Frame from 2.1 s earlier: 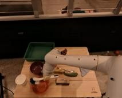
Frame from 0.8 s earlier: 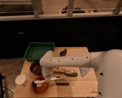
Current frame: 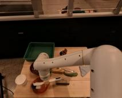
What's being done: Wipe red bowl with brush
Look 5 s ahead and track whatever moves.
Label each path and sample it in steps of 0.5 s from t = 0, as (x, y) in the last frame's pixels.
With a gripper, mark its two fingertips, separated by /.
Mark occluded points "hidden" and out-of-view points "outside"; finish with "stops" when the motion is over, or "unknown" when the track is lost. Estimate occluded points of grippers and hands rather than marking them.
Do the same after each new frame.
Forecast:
white dish brush: (46, 83) (47, 84) (48, 82) (45, 80) (43, 83) (45, 85) (48, 83) (46, 81) (44, 82) (47, 82) (49, 82)
robot's right gripper: (46, 84)/(46, 84) (48, 86)/(48, 85) (49, 84)/(49, 83) (45, 82)/(45, 81) (43, 86)/(42, 85) (46, 87)/(46, 87) (49, 86)/(49, 85) (46, 82)/(46, 81) (43, 86)/(43, 85) (46, 91)/(46, 90) (51, 88)/(51, 88)

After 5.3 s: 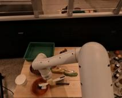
white dish brush: (51, 83) (46, 84) (42, 86) (44, 88) (49, 86) (47, 81) (42, 81) (42, 87) (43, 86) (44, 84) (44, 81)
robot's right gripper: (51, 85)/(51, 84) (48, 82)/(47, 82) (42, 86)/(42, 86) (44, 91)/(44, 90) (51, 88)/(51, 87) (49, 83)/(49, 83) (43, 83)/(43, 82) (42, 88)/(41, 87) (48, 91)/(48, 90) (50, 86)/(49, 85) (46, 83)/(46, 82)

